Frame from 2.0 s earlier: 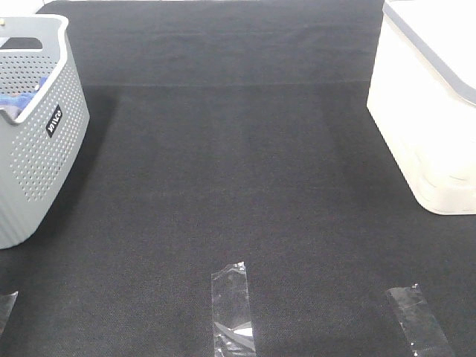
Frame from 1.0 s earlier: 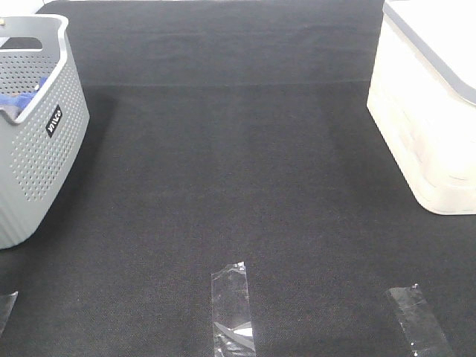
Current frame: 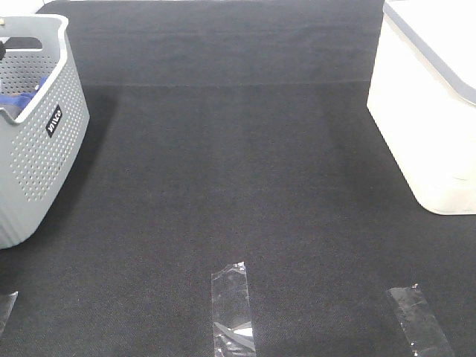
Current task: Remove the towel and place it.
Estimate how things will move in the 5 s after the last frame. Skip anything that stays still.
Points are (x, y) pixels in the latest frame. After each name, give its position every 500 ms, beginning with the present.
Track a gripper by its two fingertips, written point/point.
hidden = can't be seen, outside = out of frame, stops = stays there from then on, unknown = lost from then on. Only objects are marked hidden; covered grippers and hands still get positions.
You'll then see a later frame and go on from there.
grey-purple towel: (7, 113) (7, 113) (7, 112) (7, 105) (8, 79) (27, 50) (112, 48) (146, 62) (170, 74) stops
right gripper: outside outside outside outside outside outside outside outside (382, 66)/(425, 39) (303, 113)/(331, 96) (256, 148)/(275, 138)

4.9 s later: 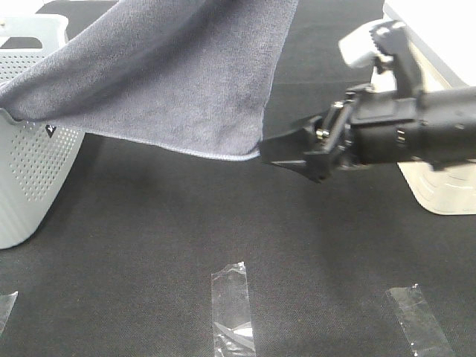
grey-purple towel: (171, 73) (171, 73) (170, 71) (171, 73) (174, 74) (176, 74) (187, 79) (206, 87) (226, 94) (245, 99) (245, 85)
right gripper: (260, 150)/(279, 140) (230, 133)/(253, 124) (228, 124)/(251, 115) (228, 132)/(248, 124) (230, 138)/(242, 133) (233, 139)/(238, 137) (263, 139)/(266, 138) (317, 138)/(321, 139) outside outside outside

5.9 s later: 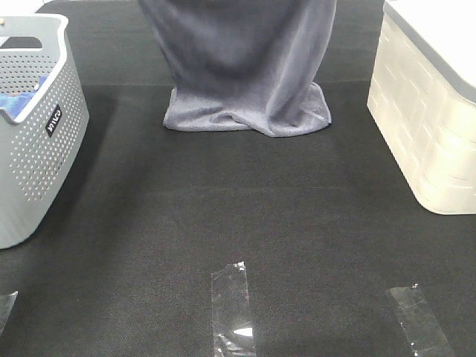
grey-purple towel: (245, 61) (246, 96) (247, 130) (247, 172) (249, 242) (248, 248) (248, 253) stops
left gripper: outside outside outside (106, 210)/(113, 210) outside outside outside outside (68, 207)/(133, 223) (86, 112)/(142, 116) (122, 103)/(168, 104)
right gripper: outside outside outside (386, 204)/(393, 205) (418, 329)/(426, 331) outside outside outside (337, 187)/(389, 184) (307, 94)/(350, 93) (296, 89)/(334, 85)

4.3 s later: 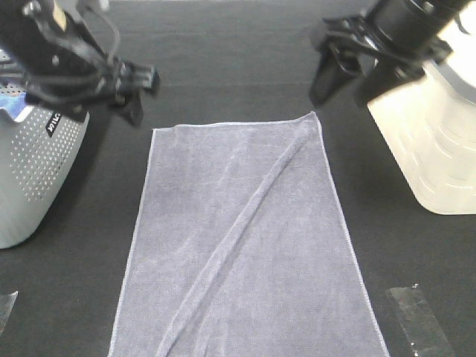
left gripper: (76, 119)/(137, 125) (108, 102)/(157, 103) (143, 107)/(185, 108) (141, 124)/(180, 122) (137, 130)/(176, 127) (139, 139)/(171, 136) (150, 140)/(163, 139) (155, 141)/(159, 141) (155, 141)/(159, 141) (155, 140)/(159, 140) (152, 133)/(157, 133)
right gripper: (315, 104)/(361, 104) (296, 83)/(335, 81) (296, 100)/(331, 93) (295, 112)/(327, 104) (295, 114)/(326, 106) (295, 114)/(326, 106) (295, 114)/(326, 106) (301, 114)/(331, 108) (301, 117)/(329, 113) (301, 133)/(323, 130) (307, 126)/(312, 126)

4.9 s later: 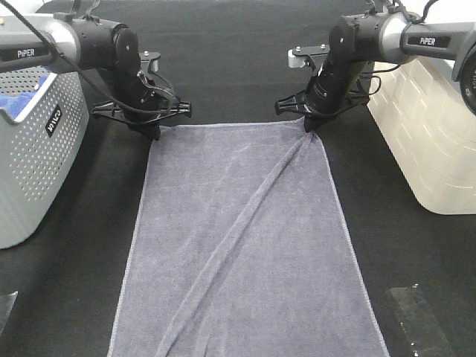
grey-purple towel: (247, 252) (241, 235) (242, 221) (241, 220) (242, 229) stops
left gripper: (154, 139)/(158, 139) (141, 91)/(146, 91) (152, 68)/(157, 68) (158, 62)/(161, 60) (167, 84)/(170, 82) (166, 94)/(181, 85) (164, 85)/(183, 74) (164, 77)/(182, 66) outside outside outside
right gripper: (306, 131)/(311, 131) (314, 97)/(319, 97) (316, 64)/(320, 64) (307, 58)/(311, 59) (303, 77)/(307, 79) (299, 79)/(309, 90) (296, 69)/(307, 86) (295, 62)/(306, 83) outside outside outside

